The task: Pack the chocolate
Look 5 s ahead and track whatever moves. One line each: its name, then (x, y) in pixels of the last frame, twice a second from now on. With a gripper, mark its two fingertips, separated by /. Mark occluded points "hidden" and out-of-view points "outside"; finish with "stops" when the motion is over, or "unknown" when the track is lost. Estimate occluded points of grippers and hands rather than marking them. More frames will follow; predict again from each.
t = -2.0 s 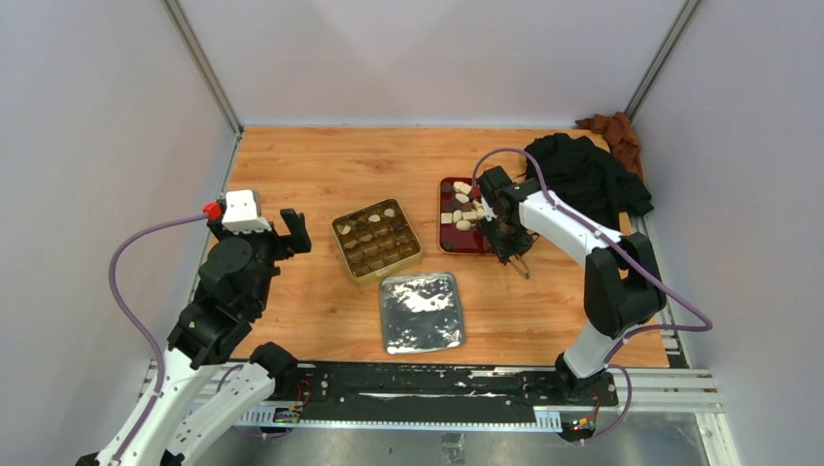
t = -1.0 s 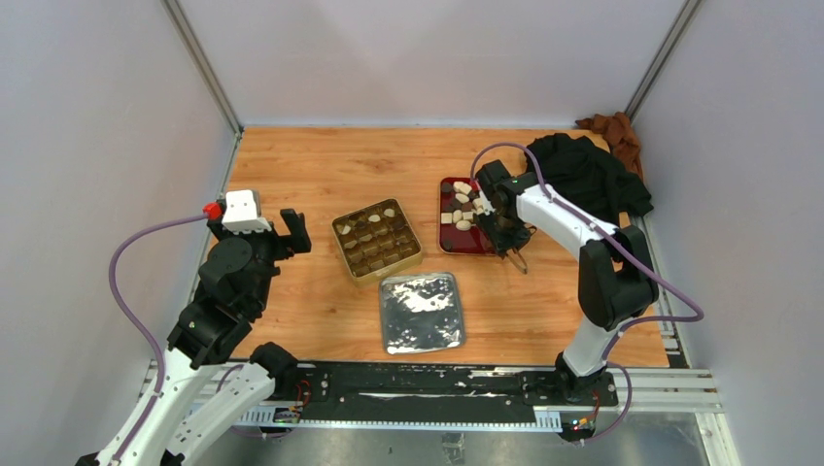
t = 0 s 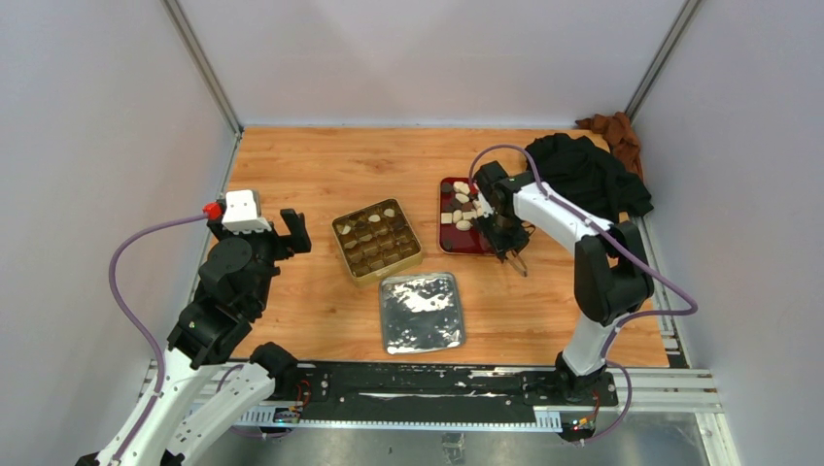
metal tongs: (501, 246) (501, 246) (503, 245) (505, 242) (489, 236) (464, 233) (439, 236) (418, 240) stops
dark chocolate piece: (480, 221) (480, 221) (481, 220) (480, 215) (461, 208) (432, 206) (406, 211) (388, 216) hidden hidden hidden
robot's right gripper: (503, 260)/(513, 255) (504, 259)/(512, 255) (506, 258)/(513, 255) (507, 254)/(513, 251) (492, 247)/(498, 244) (469, 244)/(475, 240) (446, 248)/(452, 244) (424, 252)/(429, 247) (417, 257)/(422, 252) stops

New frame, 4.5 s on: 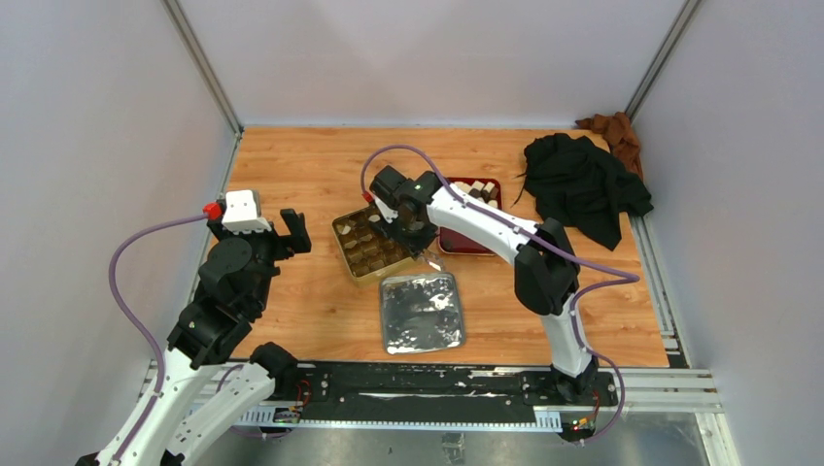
metal tongs: (408, 245) (412, 242) (417, 240) (429, 240) (461, 243) (489, 251) (506, 259) (513, 262) stops
robot's right gripper: (415, 258)/(420, 253) (415, 259)/(423, 251) (415, 258)/(423, 250) (429, 250)/(436, 243) (464, 252)/(473, 245) (493, 262)/(502, 257) (511, 275)/(520, 270) (516, 278)/(526, 273) stops

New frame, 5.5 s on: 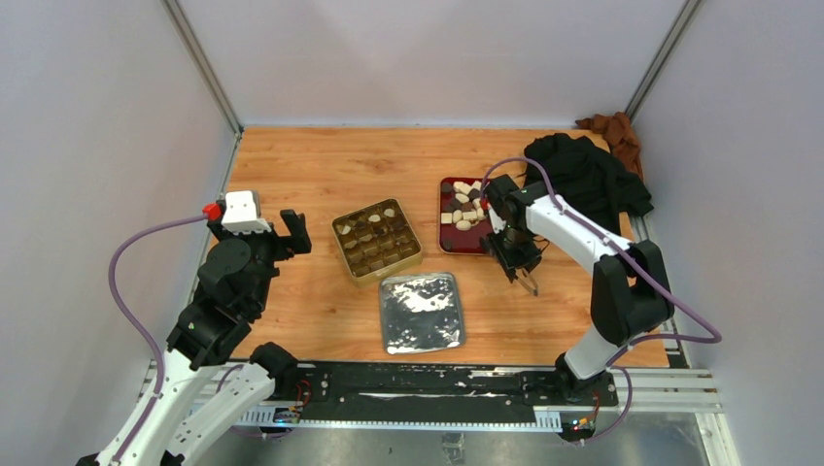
metal tongs: (511, 264) (509, 264) (506, 254) (489, 241) (458, 240) (430, 242) (414, 245) (399, 247) stops
brown chocolate piece: (485, 239) (483, 239) (480, 228) (458, 211) (426, 214) (400, 219) hidden hidden (364, 234) stops
robot's right gripper: (512, 280)/(524, 275) (511, 279)/(520, 275) (508, 267)/(515, 264) (492, 252)/(499, 249) (464, 251)/(470, 246) (433, 253)/(439, 248) (410, 258)/(415, 252) (406, 259)/(411, 254) (401, 265)/(408, 258) stops

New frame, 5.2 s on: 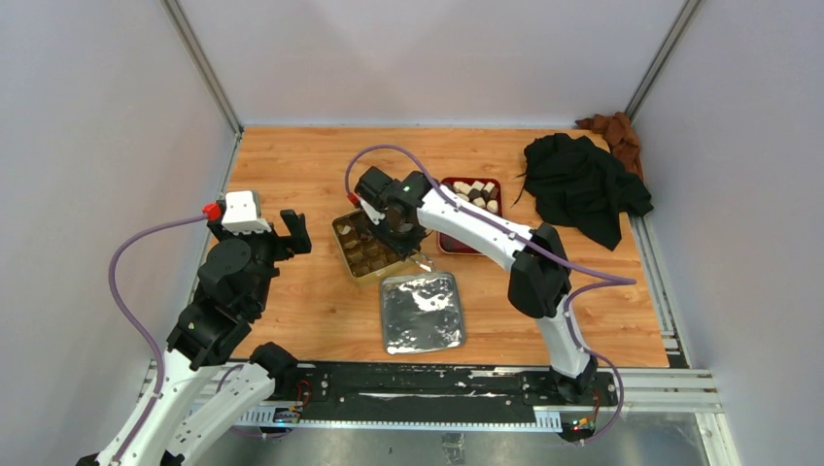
metal tongs: (399, 247) (421, 246) (459, 249) (488, 252) (503, 249) (506, 246) stops
robot's right gripper: (403, 259)/(410, 252) (425, 260)/(432, 252) (467, 261)/(475, 254) (493, 265)/(502, 260) (506, 261)/(516, 257) (513, 260)/(523, 256) stops

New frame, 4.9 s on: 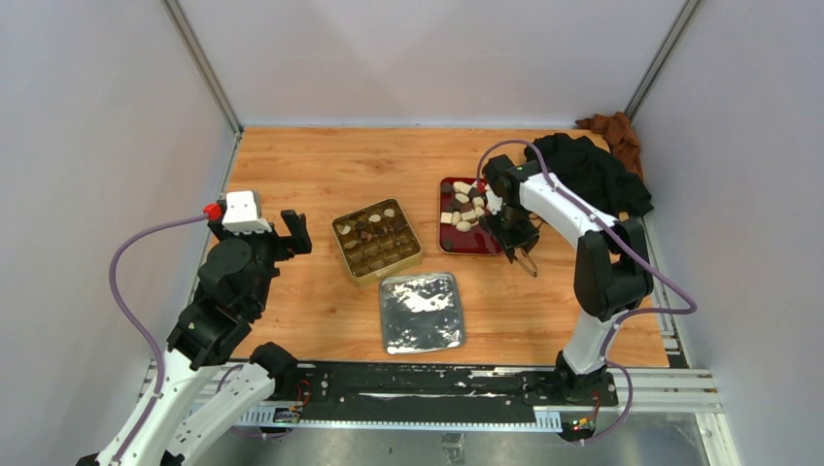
metal tongs: (509, 246) (507, 242) (507, 243) (509, 241) (509, 241) (488, 237) (464, 233) (434, 238) (407, 243) (394, 249) (389, 252)
dark chocolate piece: (485, 221) (482, 220) (482, 220) (483, 215) (483, 215) (458, 210) (430, 207) (398, 213) (372, 221) (359, 229) (355, 235)
robot's right gripper: (512, 261)/(523, 255) (509, 258)/(520, 252) (510, 258)/(518, 254) (512, 254)/(518, 251) (511, 253)/(517, 251) (499, 251)/(504, 248) (471, 246)/(476, 242) (443, 251)/(447, 247) (414, 257)/(418, 253) (399, 264)/(403, 259) (394, 268)/(398, 264)

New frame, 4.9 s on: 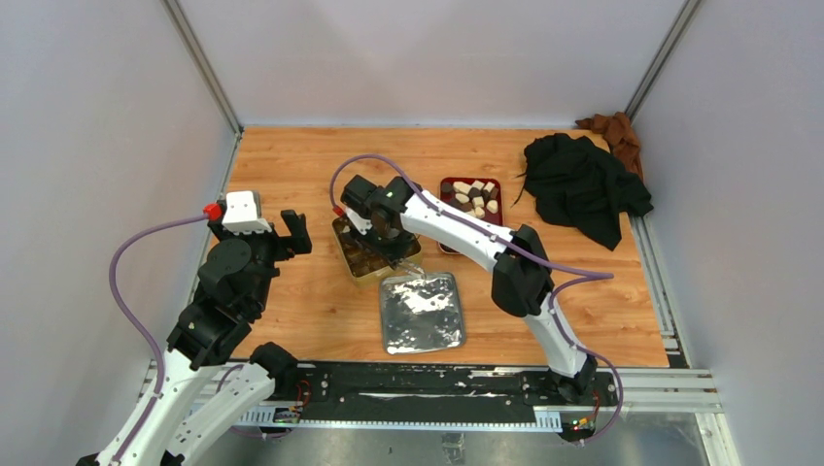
metal tongs: (389, 252) (389, 253) (390, 253) (399, 252) (417, 251) (456, 250) (489, 248) (501, 244) stops
robot's right gripper: (394, 268)/(398, 263) (393, 271)/(398, 264) (392, 272)/(399, 263) (395, 268)/(401, 261) (422, 264)/(428, 256) (466, 262)/(473, 255) (495, 261)/(503, 256) (506, 256)/(514, 252) stops

